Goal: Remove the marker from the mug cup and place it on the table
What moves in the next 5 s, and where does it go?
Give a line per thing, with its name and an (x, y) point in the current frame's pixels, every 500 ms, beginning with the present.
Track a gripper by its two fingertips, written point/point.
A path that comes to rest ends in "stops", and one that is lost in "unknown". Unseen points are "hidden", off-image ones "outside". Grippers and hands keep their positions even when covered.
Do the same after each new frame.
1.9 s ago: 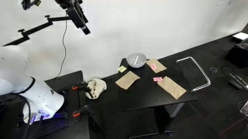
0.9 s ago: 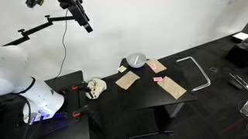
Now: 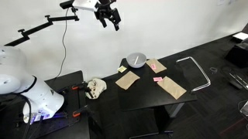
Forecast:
gripper: (117, 29)/(106, 27) (127, 35)/(115, 34) (127, 36)/(116, 35) (128, 39)/(117, 37) (133, 43)/(121, 42) (136, 45)/(125, 44) (139, 47)/(128, 46) (140, 50)/(129, 49) (139, 52)/(129, 51) (137, 55)/(130, 54) (139, 57)/(132, 56)

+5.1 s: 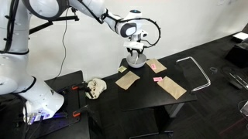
white marker with blue cap: (136, 60) (136, 60) (136, 60) (136, 60) (136, 60) (137, 57) (140, 51) (141, 48) (141, 54) (142, 60) (144, 63)
gripper: (139, 57)/(132, 56) (139, 58)/(133, 57) (139, 59)/(134, 58) (139, 60)/(134, 59) (137, 60)/(135, 60) (138, 58)/(137, 58) (142, 48)/(141, 48) (145, 45)/(143, 45) (146, 54)/(145, 54) (144, 60)/(143, 59) (147, 64)/(146, 63)

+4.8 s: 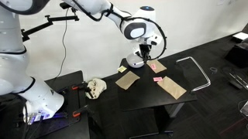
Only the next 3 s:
white marker with blue cap: (143, 62) (146, 65) (146, 69) (146, 73) (146, 75) stops
gripper: (145, 63)/(145, 62) (148, 65)/(148, 64) (150, 69)/(149, 68) (150, 73)/(149, 71) (151, 74)/(149, 68) (153, 62)/(149, 54) (147, 54)/(143, 48)

